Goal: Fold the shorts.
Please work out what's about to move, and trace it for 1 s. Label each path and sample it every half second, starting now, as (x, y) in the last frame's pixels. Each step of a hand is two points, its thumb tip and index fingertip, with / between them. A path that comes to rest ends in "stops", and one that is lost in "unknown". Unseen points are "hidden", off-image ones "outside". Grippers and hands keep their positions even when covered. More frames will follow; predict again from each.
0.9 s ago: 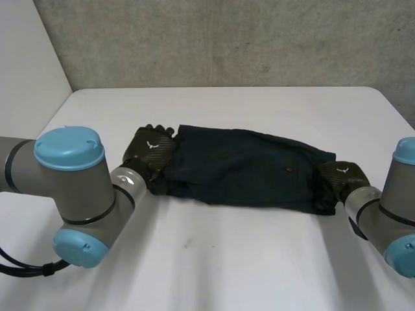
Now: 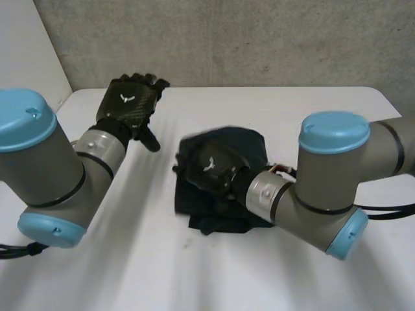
dark navy shorts: (226, 180) (226, 184) (231, 187)
left robot hand: (156, 148)/(167, 84) (190, 176)/(205, 126) (200, 203)/(210, 161)
right robot hand: (219, 209)/(175, 170) (246, 183)/(227, 140) (264, 196)/(256, 159)

